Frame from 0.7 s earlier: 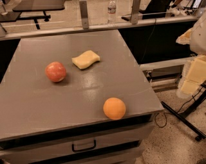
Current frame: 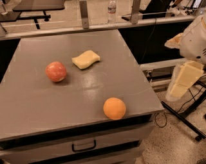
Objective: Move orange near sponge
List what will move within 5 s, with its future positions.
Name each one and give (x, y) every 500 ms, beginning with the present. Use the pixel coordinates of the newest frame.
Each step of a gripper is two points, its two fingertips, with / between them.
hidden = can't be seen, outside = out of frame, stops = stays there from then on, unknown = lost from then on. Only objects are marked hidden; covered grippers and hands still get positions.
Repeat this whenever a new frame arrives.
orange: (115, 109) (115, 109) (115, 109) (114, 109) (114, 110) (114, 106) (116, 86) (112, 71) (107, 61) (105, 61) (104, 62)
robot gripper: (165, 45)/(169, 99) (147, 57)/(154, 111) (128, 70)/(140, 124) (118, 84)/(127, 125) (107, 99)/(115, 126) (106, 96)/(111, 117) (109, 76)/(112, 96) (108, 62)/(109, 80) (104, 54)/(103, 69) (101, 54)/(100, 69) (101, 55)/(100, 69)

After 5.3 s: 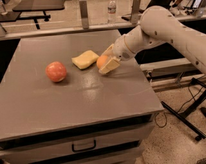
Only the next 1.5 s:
robot gripper: (101, 56)/(100, 72) (105, 47)/(103, 79) (113, 42)/(111, 79) (120, 39)/(118, 78)

